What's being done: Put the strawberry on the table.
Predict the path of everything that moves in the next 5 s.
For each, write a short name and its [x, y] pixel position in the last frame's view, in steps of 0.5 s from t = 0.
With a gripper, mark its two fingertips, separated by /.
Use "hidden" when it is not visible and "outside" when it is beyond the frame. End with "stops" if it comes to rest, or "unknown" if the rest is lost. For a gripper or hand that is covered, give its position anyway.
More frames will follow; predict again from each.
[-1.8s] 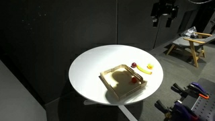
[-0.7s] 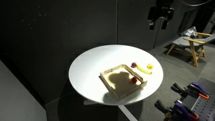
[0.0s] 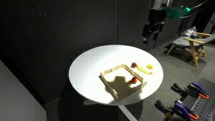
gripper: [155, 41]/[146, 44] [152, 49]/[144, 54] [149, 57]/[142, 63] [145, 63]/[139, 70] [142, 65]/[136, 71] [143, 67]/[137, 73] [144, 68]/[137, 74] [143, 69]/[137, 75] [140, 71]/[134, 77] [139, 73]/[133, 79] [136, 73]/[132, 79]

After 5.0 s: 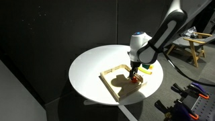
red strawberry: [134, 80] [134, 80] [134, 80] [134, 80] [134, 80] [134, 80] [134, 80] [134, 78] [135, 74] [137, 69] [141, 64]
gripper: [136, 73]/[132, 79] [135, 74]/[132, 81] [134, 74]/[132, 82] [134, 75]/[132, 82] [134, 75]/[132, 83] [135, 75]/[133, 82] [134, 77]/[133, 81] [134, 76]/[132, 79] [135, 72]/[134, 76] [137, 67]/[135, 70] [142, 62]/[139, 65]

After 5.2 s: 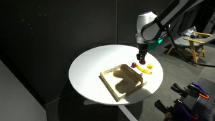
red strawberry: [142, 62] [146, 61] [146, 64] [145, 67] [144, 68] [143, 69] [143, 69] [143, 69] [142, 71] stops
gripper: [144, 60]/[141, 63] [147, 59]/[144, 61] [147, 62]/[144, 64] [146, 66]/[143, 68] [145, 67]/[142, 69] [144, 67]/[141, 69] [144, 67]/[141, 69] [144, 67]/[141, 69] [146, 65]/[140, 69] stops

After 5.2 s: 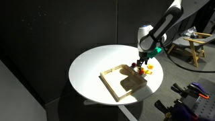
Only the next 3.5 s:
gripper: [146, 65]/[140, 69] [148, 62]/[142, 67] [150, 59]/[143, 64] [150, 56]/[144, 61] [151, 55]/[143, 60] [155, 54]/[148, 59] [157, 52]/[150, 57] [158, 51]/[152, 57]

